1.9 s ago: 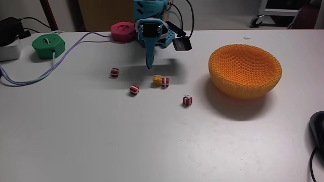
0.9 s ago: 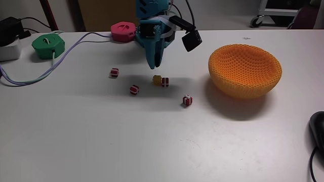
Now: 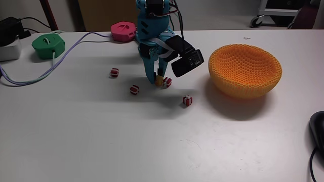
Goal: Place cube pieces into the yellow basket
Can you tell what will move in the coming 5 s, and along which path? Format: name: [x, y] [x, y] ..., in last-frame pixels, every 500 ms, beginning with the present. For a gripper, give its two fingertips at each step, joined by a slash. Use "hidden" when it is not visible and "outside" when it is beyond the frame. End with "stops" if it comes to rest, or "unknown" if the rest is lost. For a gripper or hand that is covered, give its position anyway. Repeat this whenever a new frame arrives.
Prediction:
yellow cube: [159, 81] [181, 66] [203, 70] [224, 74] [242, 77] stops
red and white cube: [187, 101] [187, 101] [189, 101] [190, 102] [191, 103] [189, 104] [189, 103] [189, 103] [191, 103] [231, 71] [248, 66]
teal gripper: [153, 84]/[161, 80] [174, 70]/[184, 66] [172, 82]/[186, 78] [170, 94]/[189, 91] [169, 104]/[191, 102] [171, 106]/[193, 103] [178, 107]/[198, 104] [183, 107]/[198, 105] [187, 106]/[197, 104] [225, 74]/[237, 71] [202, 60]/[225, 59]

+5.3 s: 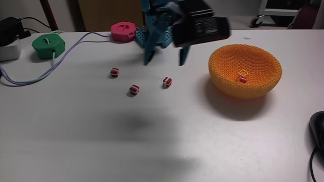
red and white cube: [134, 90] [134, 90] [135, 90] [137, 92] [141, 97] [142, 98] [154, 93] [203, 69] [216, 73] [228, 76] [235, 78]
teal gripper: [145, 65]/[181, 66] [119, 82]/[148, 86] [122, 86]/[144, 89] [133, 90]/[147, 91] [138, 94]/[153, 94] [132, 99]/[149, 100] [149, 97]/[160, 98] [192, 75]/[205, 74] [174, 76]/[193, 76] [157, 77]/[181, 78] [147, 80]/[173, 81]

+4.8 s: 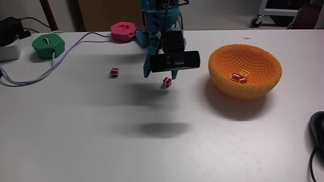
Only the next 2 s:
red and white cube: [167, 82] [167, 82] [176, 76] [208, 57] [228, 70]
teal gripper: [146, 78]/[174, 79] [151, 82]/[173, 83] [171, 81]/[181, 79] [199, 60]/[214, 57] [200, 62]/[232, 54]

